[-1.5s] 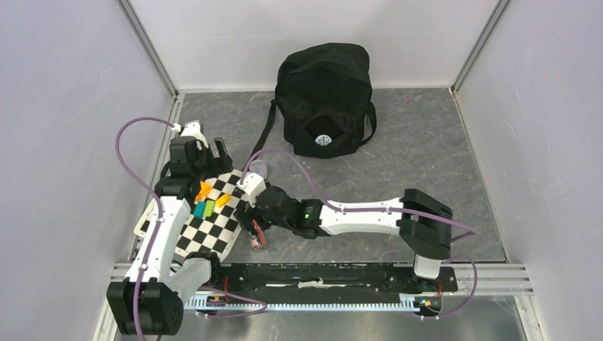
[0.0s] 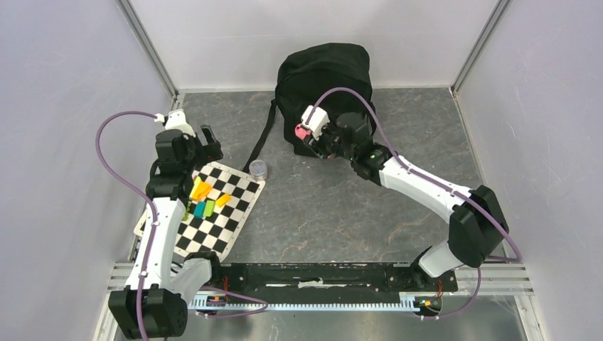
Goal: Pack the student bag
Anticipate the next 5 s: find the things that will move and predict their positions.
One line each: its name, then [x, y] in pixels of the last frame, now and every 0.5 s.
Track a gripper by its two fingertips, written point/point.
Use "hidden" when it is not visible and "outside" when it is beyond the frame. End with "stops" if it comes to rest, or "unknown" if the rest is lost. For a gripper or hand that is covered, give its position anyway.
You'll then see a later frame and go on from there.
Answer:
pink-capped pen tube: [314, 140] [314, 137] [314, 133] [314, 129] [323, 130] hidden hidden hidden [340, 123] stops
robot's right gripper: [304, 143]/[311, 133] [304, 144]/[306, 133] [310, 131]/[312, 119] [308, 131]/[310, 120] [318, 135]/[321, 124] [326, 131]/[329, 121] [335, 129]/[339, 118] [335, 124]/[338, 113] [337, 127]/[345, 105] [330, 109]/[345, 86] [276, 158]/[290, 137]

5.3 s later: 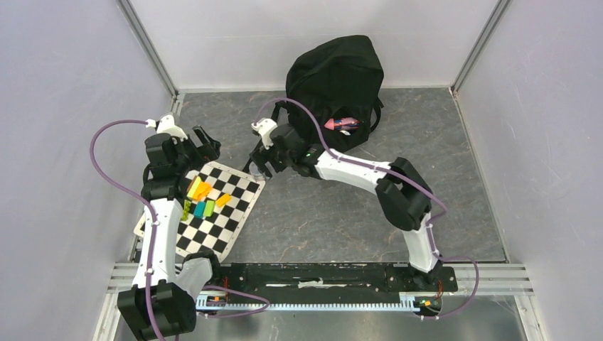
small clear round jar: [258, 170] hidden hidden hidden hidden hidden hidden hidden hidden [354, 132] [353, 133]
robot's left gripper: [195, 153]/[218, 143] [194, 153]/[218, 143] [195, 153]/[218, 144] [221, 153]/[244, 149] [234, 156]/[257, 154] stops
robot's right gripper: [260, 169]/[278, 153] [248, 171]/[266, 156] [254, 172]/[265, 162] [298, 127]/[311, 115] [330, 134]/[342, 123] [335, 117]/[349, 107] [340, 122]/[353, 113] [345, 131]/[359, 123] [349, 128]/[373, 117] [369, 134]/[393, 128] [354, 123]/[363, 122]

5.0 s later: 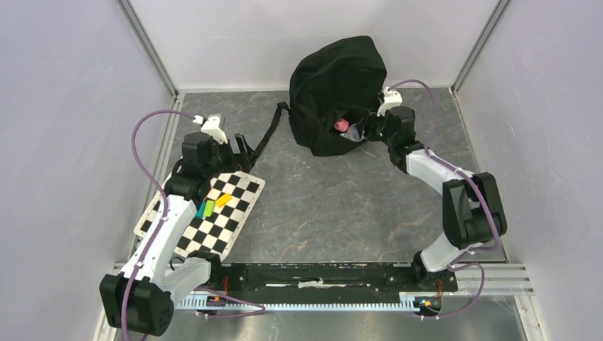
black backpack: [336, 95] [336, 96] [336, 96] [336, 96] [336, 96] [336, 96] [336, 96] [335, 97] [327, 102] [322, 107] [322, 108]
pink-capped pen tube: [346, 125] [346, 125] [346, 125] hidden hidden [346, 126] [348, 127] [345, 129] [332, 136] [323, 141] [324, 143]
small clear round jar: [354, 133] [344, 138] [346, 137] hidden hidden [333, 137] [333, 137] [329, 138] [314, 141] [302, 142] [304, 143]
round blue-and-white patterned item: [349, 136] [344, 143] hidden hidden hidden [344, 139] [344, 139] [340, 141] [324, 145] [313, 147] [314, 147]
robot's left gripper: [233, 156]/[257, 154] [233, 156]/[257, 154] [233, 156]/[257, 154] [233, 155]/[256, 153] [233, 155]/[256, 153] [231, 155]/[255, 153] [231, 155]/[255, 153] [231, 155]/[255, 153] [237, 156]/[261, 155] [274, 157]/[293, 151] [300, 161]/[316, 150]
robot's right gripper: [356, 126]/[367, 125] [344, 126]/[352, 125] [356, 128]/[366, 127] [337, 136]/[347, 135] [326, 131]/[338, 129] [352, 127]/[374, 120] [361, 145]/[372, 135] [363, 135]/[363, 135] [330, 152]/[330, 152] [335, 159]/[335, 159] [336, 161]/[336, 161]

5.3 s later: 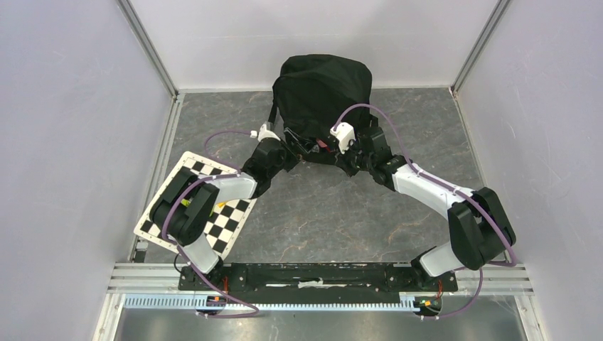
pink-capped pen tube: [324, 145] [334, 143] [330, 151] hidden [320, 152] [320, 152] [320, 152] [320, 152] [320, 153] stops
robot's left gripper: [302, 155]/[314, 143] [314, 140]/[314, 140] [314, 155]/[314, 155] [304, 154]/[318, 149] [304, 147]/[325, 150] [314, 156]/[331, 162] [315, 151]/[326, 159] [318, 156]/[322, 159] [319, 161]/[319, 161] [318, 163]/[318, 163] [314, 162]/[314, 162]
robot's right gripper: [335, 164]/[335, 164] [337, 160]/[337, 160] [331, 166]/[331, 166] [314, 166]/[317, 164] [336, 150]/[359, 136] [344, 154]/[366, 146] [340, 155]/[360, 148] [338, 157]/[358, 150] [331, 163]/[352, 157] [328, 152]/[348, 152] [333, 153]/[333, 153]

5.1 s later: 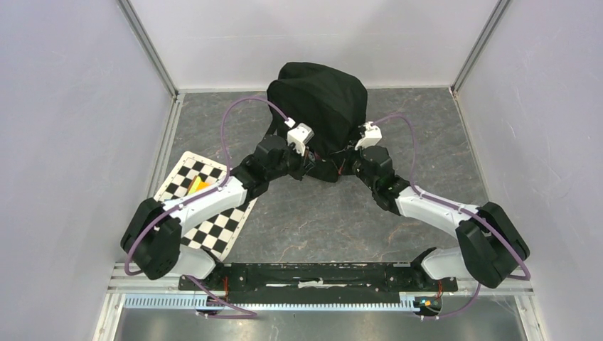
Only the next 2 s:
robot's left gripper: [313, 162]/[313, 162] [306, 159]/[306, 159] [285, 156]/[285, 156] [271, 149]/[271, 149] [246, 148]/[270, 146]
robot's right gripper: [334, 154]/[334, 154] [339, 155]/[339, 155] [345, 155]/[345, 155] [347, 154]/[347, 154] [342, 151]/[367, 140]

